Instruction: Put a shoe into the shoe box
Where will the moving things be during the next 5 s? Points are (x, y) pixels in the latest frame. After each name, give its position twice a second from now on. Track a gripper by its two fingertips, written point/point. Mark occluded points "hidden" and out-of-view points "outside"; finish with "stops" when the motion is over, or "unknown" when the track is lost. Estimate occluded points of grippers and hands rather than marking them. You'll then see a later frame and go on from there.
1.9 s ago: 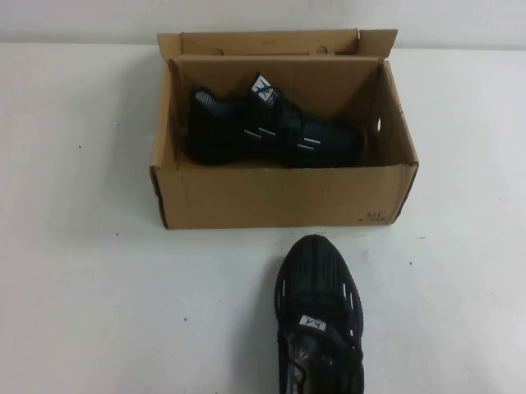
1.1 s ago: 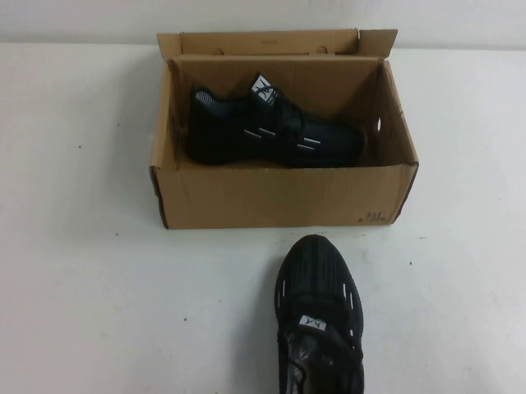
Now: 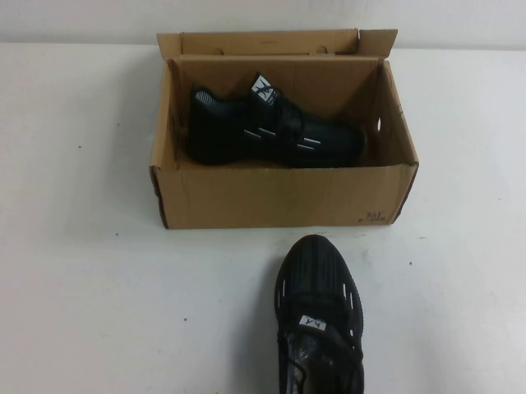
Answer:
robot's left gripper: outside outside outside outside outside outside outside (9, 252)/(9, 252) (43, 259)/(43, 259) (44, 263)/(44, 263) (44, 276)/(44, 276)
robot's right gripper: outside outside outside outside outside outside outside (406, 217)/(406, 217) (328, 375)/(333, 374) (254, 374)/(287, 365) outside/(288, 389)

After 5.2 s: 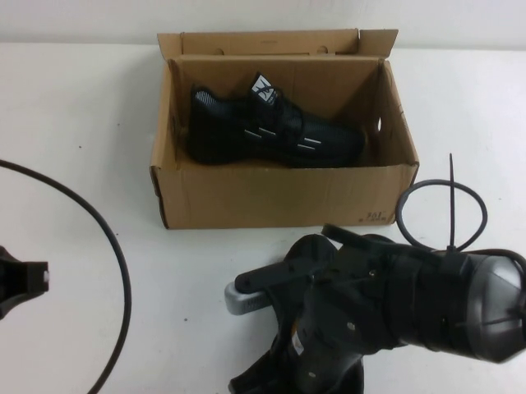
black sneaker: (319, 322) (271, 322) (352, 261) (376, 273) (360, 259) (327, 261) (336, 268) (342, 268) (343, 258) stops
robot's left gripper: (44, 279)/(44, 279) (53, 282)/(53, 282) (121, 262)/(121, 262) (202, 196)/(202, 196) (213, 217)/(234, 173) (234, 215)/(252, 174) (246, 202)/(251, 194) (255, 209)/(260, 202) (247, 184)/(253, 179) stops
robot's right gripper: outside/(284, 392) (287, 373)/(288, 372) (373, 277)/(373, 276) (404, 282)/(404, 281) (390, 269)/(390, 268) (352, 274)/(352, 273) (351, 284)/(354, 274) (331, 322)/(382, 249) outside (346, 157)/(405, 238) (317, 158)/(370, 234)

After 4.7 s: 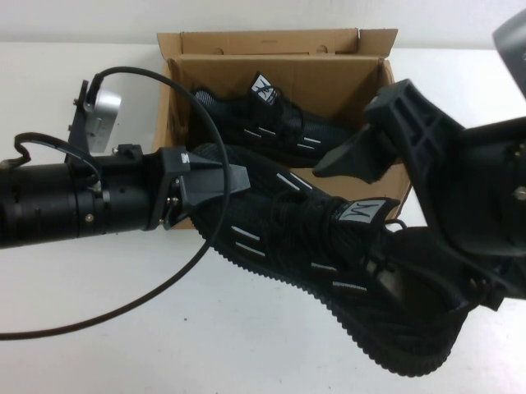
black sneaker: (344, 257) (344, 258) (345, 252) (355, 253) (394, 250) (383, 138) (342, 98) (290, 124) (282, 144) (282, 151) (281, 156)
robot's left gripper: (246, 184)/(252, 179) (247, 184)/(252, 179) (247, 179)/(252, 174) (242, 189)/(267, 165) (141, 150)/(158, 124) (105, 157)/(105, 157) (13, 184)/(13, 184) outside stops
robot's right gripper: (323, 165)/(381, 242) (302, 162)/(345, 224) (328, 193)/(329, 195) (341, 199)/(342, 201) (394, 180)/(395, 181) (389, 63)/(390, 64) (313, 35)/(315, 35) (281, 81)/(282, 81) (272, 108)/(272, 108) (273, 115)/(273, 115) (276, 124)/(276, 124)

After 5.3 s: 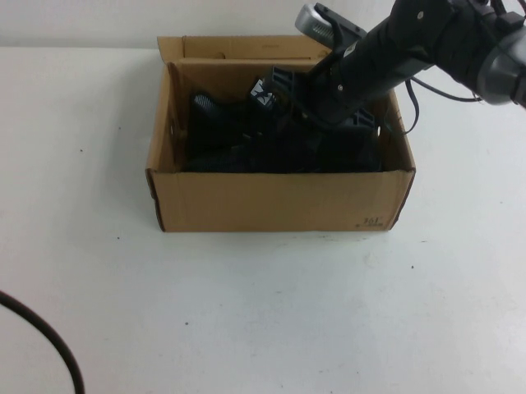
robot's right gripper: (274, 131)/(276, 132) (262, 114)/(296, 130) (349, 26)/(350, 27) outside outside outside outside stops

